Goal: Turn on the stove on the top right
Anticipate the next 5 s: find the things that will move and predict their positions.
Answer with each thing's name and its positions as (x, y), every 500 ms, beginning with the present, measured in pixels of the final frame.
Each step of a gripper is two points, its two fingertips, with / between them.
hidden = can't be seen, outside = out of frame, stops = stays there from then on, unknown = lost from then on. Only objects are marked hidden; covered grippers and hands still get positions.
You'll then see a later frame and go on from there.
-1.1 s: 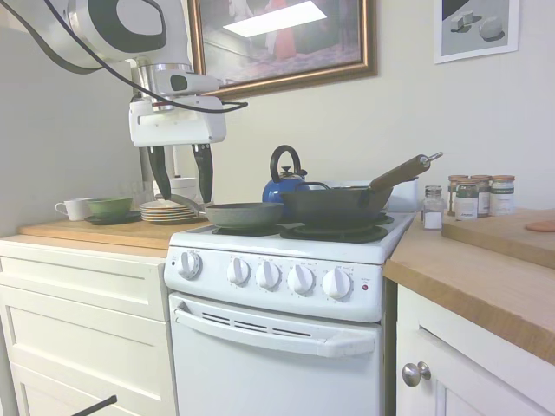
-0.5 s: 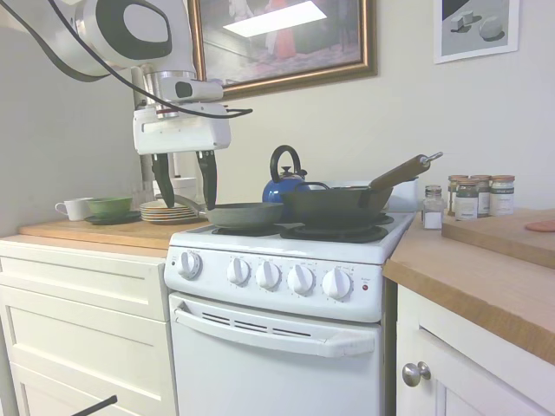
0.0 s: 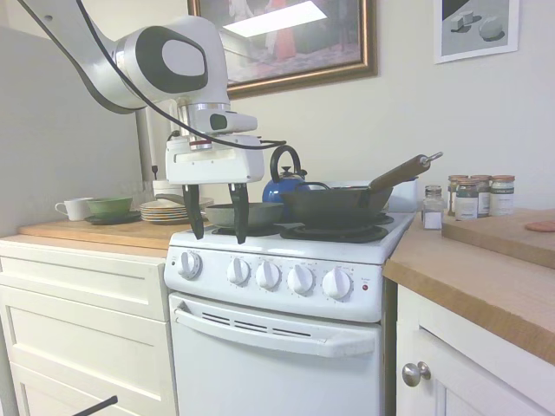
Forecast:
gripper: (236, 237)/(203, 233) (248, 253)/(218, 250) (256, 256)/(239, 254) (259, 261)/(256, 261) (278, 269)/(278, 269) (293, 266)/(293, 266) (299, 267)/(299, 267) (297, 268)/(297, 268) (289, 268)/(289, 268) (281, 277)/(281, 277) (286, 281)/(286, 281)

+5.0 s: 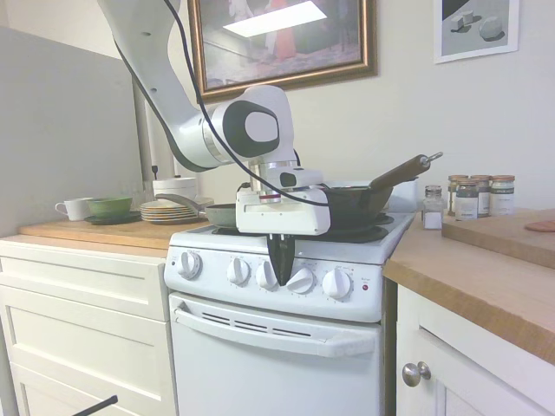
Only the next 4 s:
gripper: (286, 281)/(286, 281) (288, 290)/(288, 290) (289, 298)/(289, 298) (298, 310)/(298, 310) (292, 302)/(292, 302) (272, 281)/(272, 281) (257, 269)/(257, 269) (258, 268)/(249, 267) (261, 265)/(238, 262)

